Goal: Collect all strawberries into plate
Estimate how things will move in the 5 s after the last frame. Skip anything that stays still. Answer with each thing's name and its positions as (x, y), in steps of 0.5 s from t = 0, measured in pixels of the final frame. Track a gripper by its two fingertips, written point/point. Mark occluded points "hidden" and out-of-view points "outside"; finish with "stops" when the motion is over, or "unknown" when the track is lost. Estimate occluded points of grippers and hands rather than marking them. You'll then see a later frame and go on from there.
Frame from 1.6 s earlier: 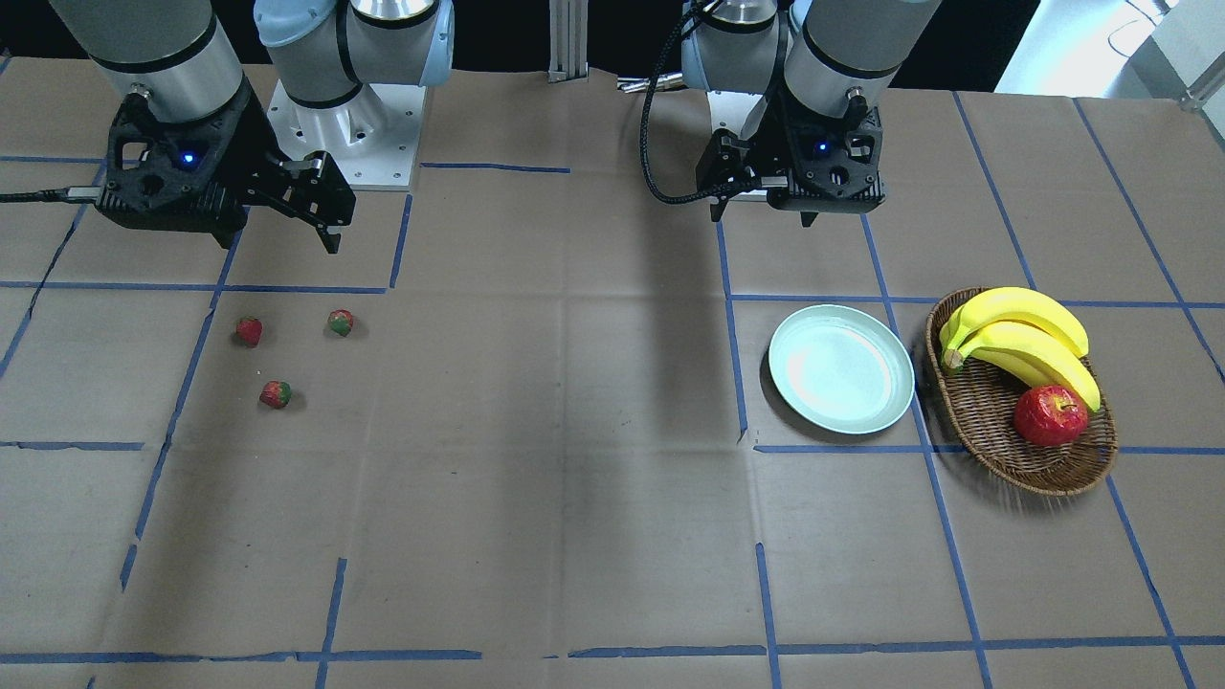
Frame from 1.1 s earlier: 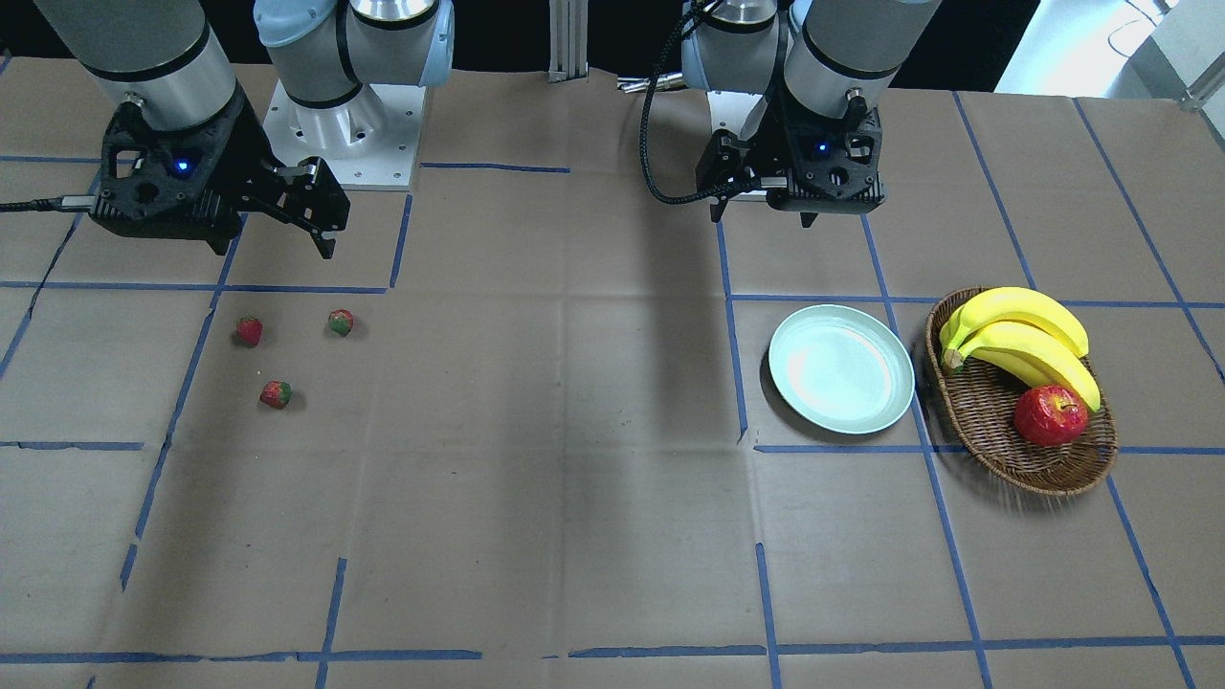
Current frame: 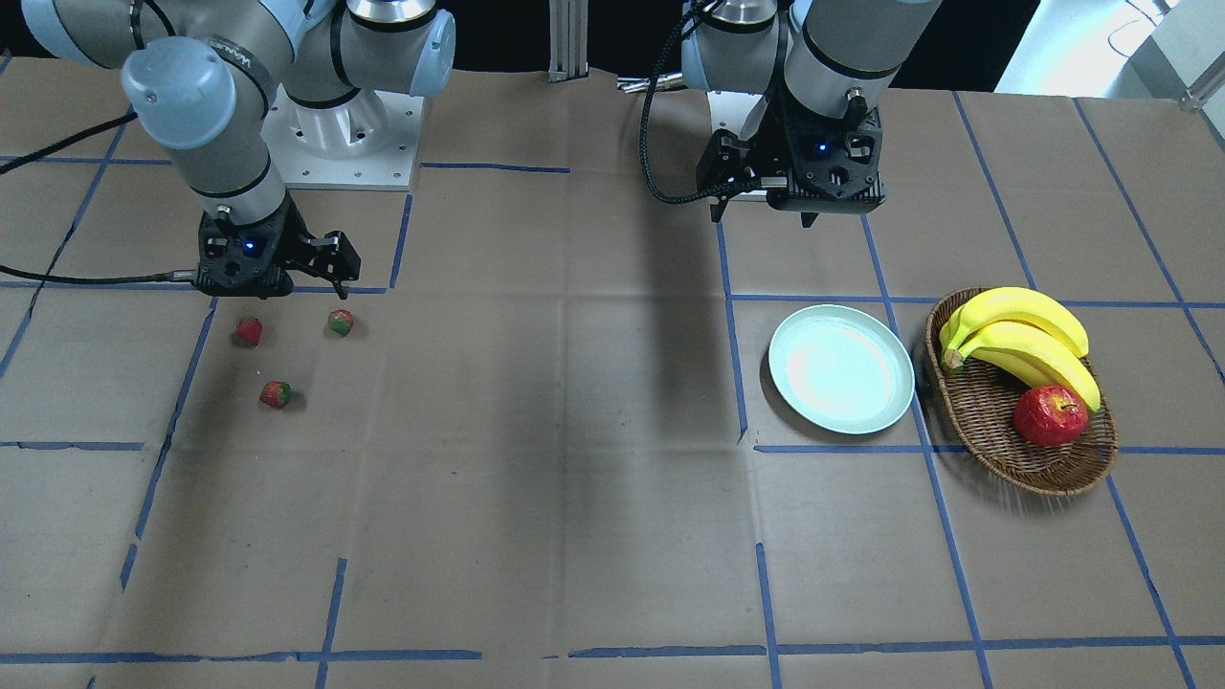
strawberry with green top: (341, 322) (341, 322) (341, 322) (341, 322) (334, 332) hidden hidden hidden hidden hidden (576, 442)
robot's right gripper: (344, 295)/(271, 295) (374, 306)/(310, 305) (371, 316)/(321, 313) (361, 326)/(329, 325) (342, 340)/(319, 338) (349, 358)/(325, 356) (485, 401)/(461, 397) (591, 434)/(568, 429) (592, 444)/(560, 437) (581, 439)/(512, 423) (461, 407)/(384, 395)

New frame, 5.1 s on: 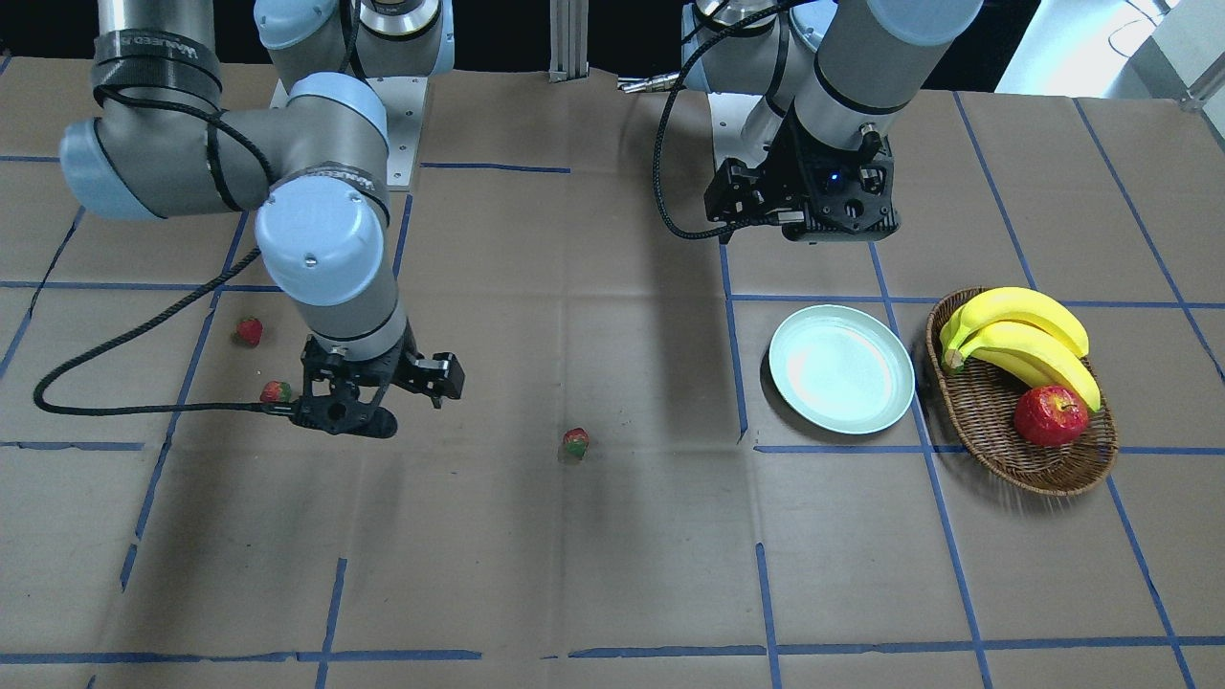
strawberry with green top: (276, 394) (276, 394) (276, 394) (276, 394) (271, 395) (265, 397) (255, 403) (244, 409) (346, 420) (507, 434) (572, 447)
robot's left gripper: (806, 236)/(726, 236) (773, 313)/(695, 311) (699, 372)/(624, 377) (633, 428)/(562, 435) (610, 454)/(542, 460) (605, 444)/(549, 449) (598, 444)/(559, 447) (621, 437)/(596, 437) (778, 390)/(754, 383) (850, 359)/(829, 350) (856, 358)/(825, 346)
robot's right gripper: (439, 401)/(362, 389) (325, 363)/(248, 363) (297, 379)/(226, 381) (305, 402)/(237, 403) (302, 401)/(235, 402) (287, 405)/(250, 406) (277, 410)/(247, 410) (252, 417)/(221, 418) (362, 427)/(330, 425) (532, 443)/(503, 438) (586, 456)/(558, 451)

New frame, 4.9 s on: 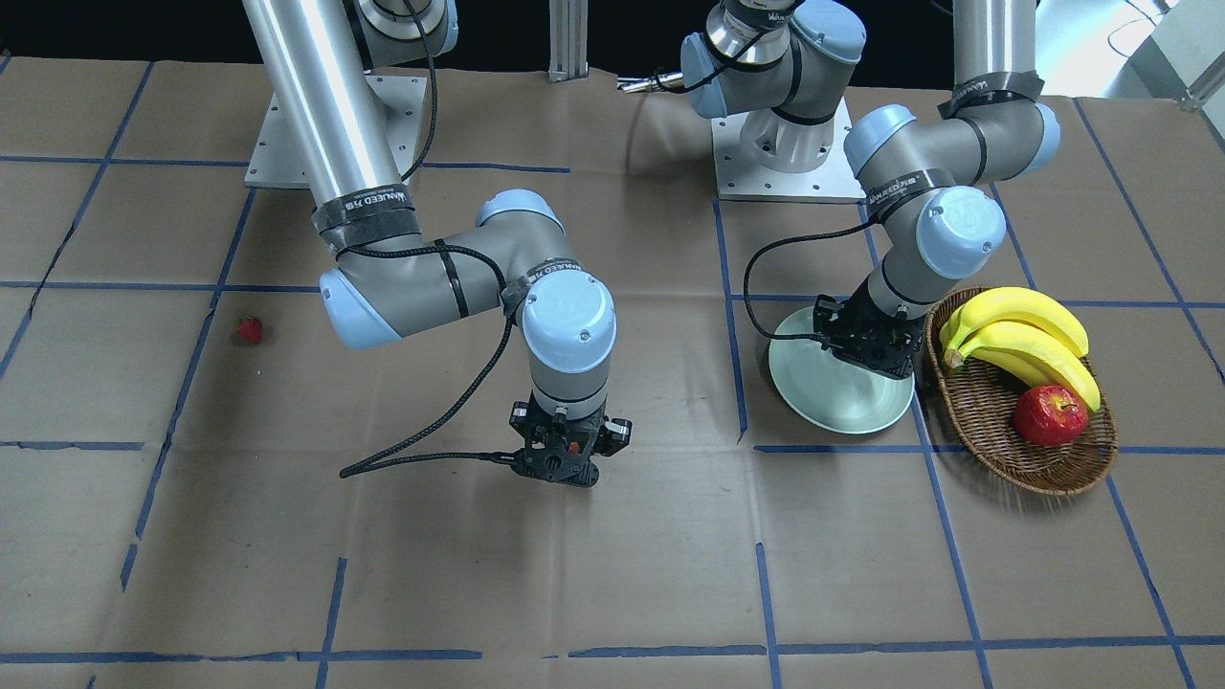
red strawberry: (249, 331) (249, 331) (249, 331) (249, 331) (249, 331) (249, 331) (249, 331) (247, 332) (242, 335) (231, 347) (326, 374)
robot's left gripper: (853, 357)/(827, 347) (875, 355)/(823, 338) (841, 354)/(785, 343) (743, 360)/(685, 355) (632, 404)/(572, 401) (601, 442)/(542, 438) (589, 448)/(536, 444) (574, 444)/(548, 441) (658, 432)/(631, 426) (812, 386)/(787, 377) (858, 380)/(832, 371)
robot's right gripper: (585, 457)/(557, 451) (585, 444)/(555, 438) (584, 437)/(515, 423) (437, 398)/(359, 386) (298, 335)/(222, 334) (287, 330)/(218, 332) (292, 325)/(227, 326) (283, 327)/(242, 327) (270, 333)/(244, 333) (243, 348)/(218, 347) (315, 377)/(289, 376)

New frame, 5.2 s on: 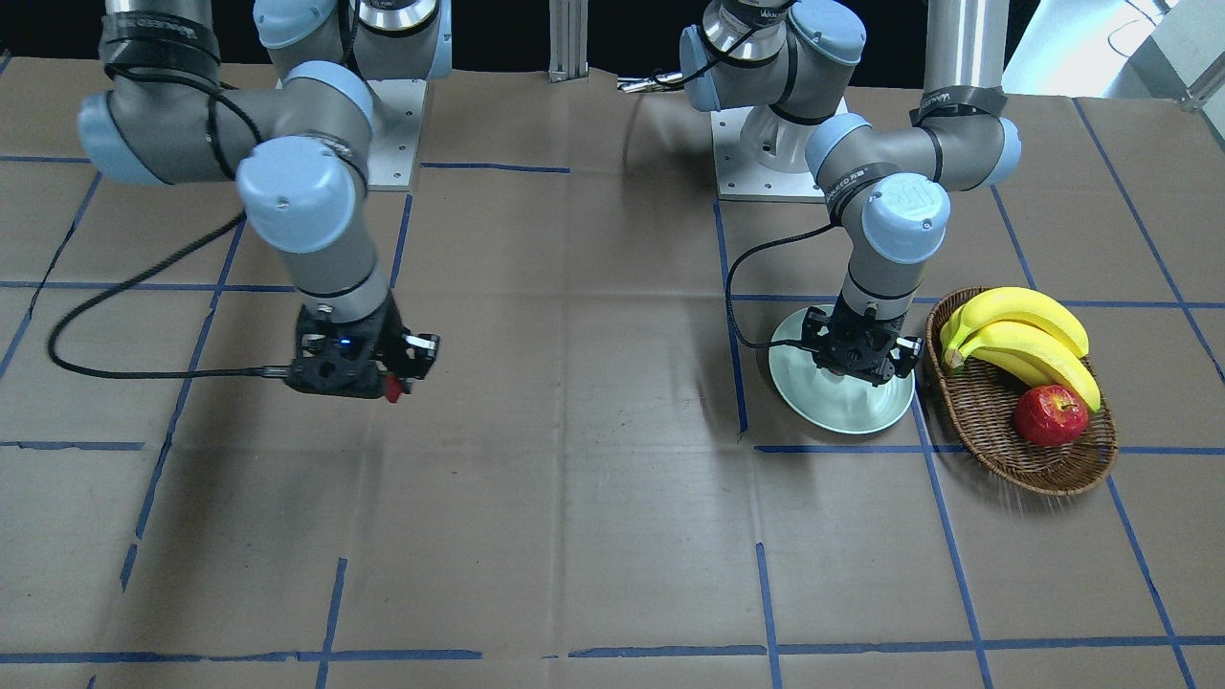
red strawberry: (392, 387) (451, 402) (509, 418) (567, 434) (569, 433) (570, 431) hidden hidden hidden hidden (796, 343)
robot's left gripper: (869, 382)/(826, 368) (868, 387)/(817, 370) (856, 389)/(806, 374) (837, 387)/(784, 376) (790, 379)/(727, 371) (684, 381)/(619, 380) (610, 417)/(545, 421) (604, 427)/(542, 431) (584, 433)/(562, 435) (681, 394)/(657, 392) (798, 348)/(776, 344)
robot's right gripper: (403, 388)/(377, 386) (536, 414)/(512, 411) (573, 427)/(550, 423) (586, 435)/(540, 428) (541, 403)/(466, 390) (425, 304)/(337, 297) (343, 225)/(249, 224) (334, 203)/(241, 197) (337, 208)/(246, 200) (335, 224)/(243, 217) (332, 228)/(239, 221)

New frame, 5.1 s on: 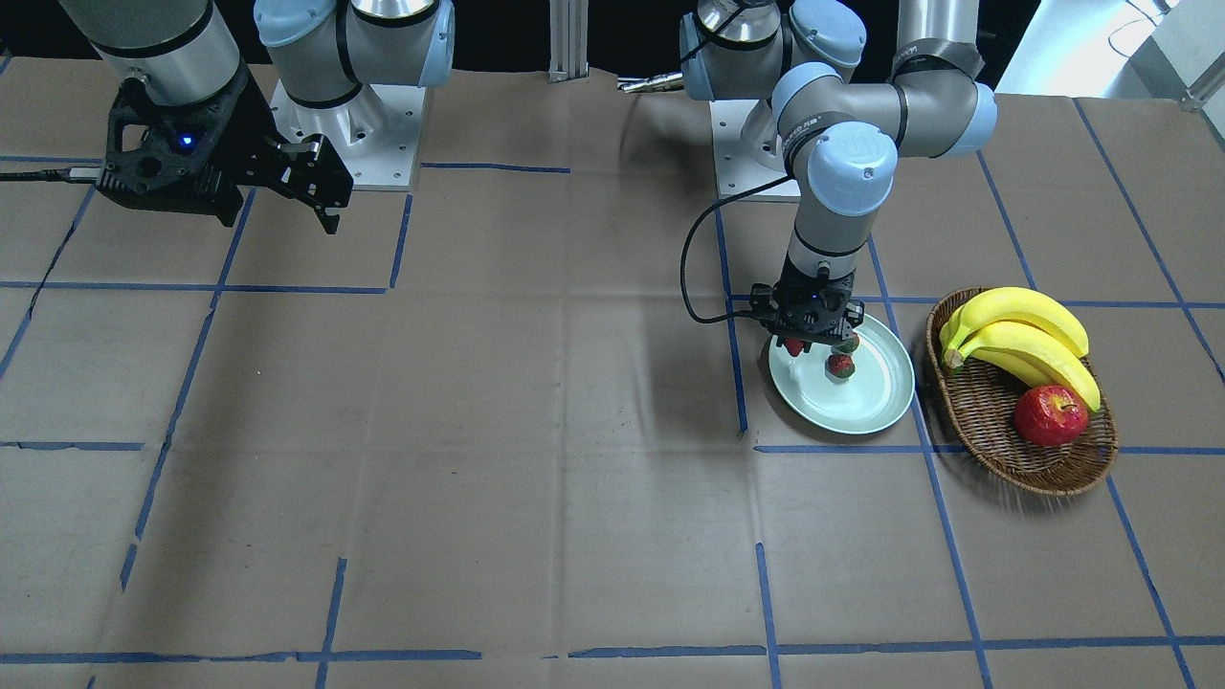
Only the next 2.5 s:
robot's left gripper: (805, 348)/(783, 344) (830, 350)/(781, 341) (815, 318)/(754, 308) (810, 204)/(733, 194) (839, 113)/(751, 105) (857, 156)/(766, 152)

